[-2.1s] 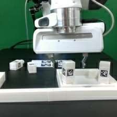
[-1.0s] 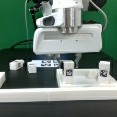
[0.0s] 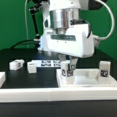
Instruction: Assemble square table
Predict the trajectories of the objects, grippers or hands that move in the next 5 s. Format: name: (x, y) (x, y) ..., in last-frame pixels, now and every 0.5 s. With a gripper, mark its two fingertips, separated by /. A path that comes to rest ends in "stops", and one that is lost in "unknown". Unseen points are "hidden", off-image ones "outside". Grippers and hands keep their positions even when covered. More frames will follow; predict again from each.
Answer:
gripper: (65, 68)/(71, 70) (66, 68)/(71, 70) (58, 69)/(77, 70) (57, 69)/(79, 69) (57, 70)/(79, 69) (64, 70)/(73, 69) (63, 70)/(73, 69) (65, 69)/(71, 70) (66, 69)/(70, 71) (65, 68)/(74, 72) (61, 69)/(81, 71)

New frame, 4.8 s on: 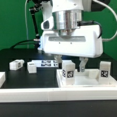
gripper: (63, 69)/(79, 71) (59, 70)/(81, 69) (59, 71)/(80, 69) (58, 71)/(76, 69) (63, 70)/(72, 69) (63, 70)/(73, 70) (66, 69)/(72, 71) (66, 69)/(73, 72) (62, 69)/(79, 71) (60, 70)/(81, 70) (57, 70)/(79, 69)

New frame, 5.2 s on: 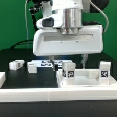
white table leg: (69, 73) (68, 73) (68, 74) (66, 74) (65, 74) stops
white table leg: (105, 73) (104, 73) (104, 73) (103, 73) (102, 74) stops
gripper: (58, 70)/(79, 69) (59, 71)/(77, 69) (63, 70)/(72, 70) (61, 70)/(71, 70) (60, 69)/(69, 70) (53, 67)/(74, 69) (62, 60)/(80, 62) (64, 61)/(82, 63) (65, 60)/(78, 63) (65, 61)/(79, 64) (70, 62)/(77, 66)

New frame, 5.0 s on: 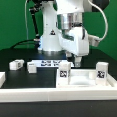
white table leg: (65, 74) (65, 74) (65, 74) (65, 74) (65, 74) (65, 74) (68, 74) (68, 74) (71, 74) (75, 74) (78, 74)
white table leg: (102, 74) (102, 74) (102, 74) (102, 74) (102, 74) (102, 74) (105, 73) (104, 73) (101, 71) (97, 69) (94, 67)
white square tabletop: (82, 81) (82, 81) (82, 81) (82, 81) (82, 81) (82, 81) (83, 81) (83, 81) (79, 80) (75, 79) (71, 78)
gripper: (70, 62)/(77, 66) (77, 63)/(81, 68) (80, 65)/(85, 71) (79, 70)/(84, 76) (77, 71)/(82, 78) (79, 74)/(80, 75) (78, 74)/(79, 75) (78, 74)/(78, 75) (67, 74)/(68, 74) (58, 74)/(59, 74) (53, 74)/(55, 75)

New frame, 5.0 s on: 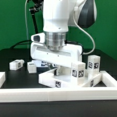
white table leg: (78, 74) (87, 70) (91, 67) (92, 64) (85, 62) (80, 62) (76, 61) hidden hidden hidden hidden
white table leg: (94, 67) (90, 63) (84, 61) (75, 60) (64, 58) (55, 59) (49, 59) (51, 59) (55, 59) (59, 60) (61, 62)
white square tabletop: (71, 78) (71, 76) (73, 75) (71, 73) (65, 73) (62, 73) (60, 73) (64, 74) (70, 75) (77, 76) (79, 78)
gripper: (53, 74)/(55, 75) (52, 74)/(53, 74) (50, 74)/(52, 74) (51, 76)/(52, 76) (49, 76)/(50, 76) (57, 80)/(57, 79) (56, 80)/(56, 80) (69, 81)/(69, 80) (69, 82)/(69, 81) (76, 85)/(76, 84) (84, 84)/(84, 83)

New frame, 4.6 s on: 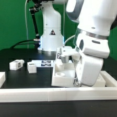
white table leg: (60, 60) (61, 63) (61, 66) stops
white square tabletop: (78, 76) (80, 78) (81, 81) stops
gripper: (77, 85)/(77, 84) (83, 84)/(83, 83) (83, 87)/(81, 81) (73, 78)/(70, 70) (60, 68)/(60, 62) (54, 67)/(61, 64) (37, 66)/(53, 66) (30, 64)/(50, 66) (12, 62)/(32, 63) (12, 63)/(32, 63) (16, 62)/(34, 61)

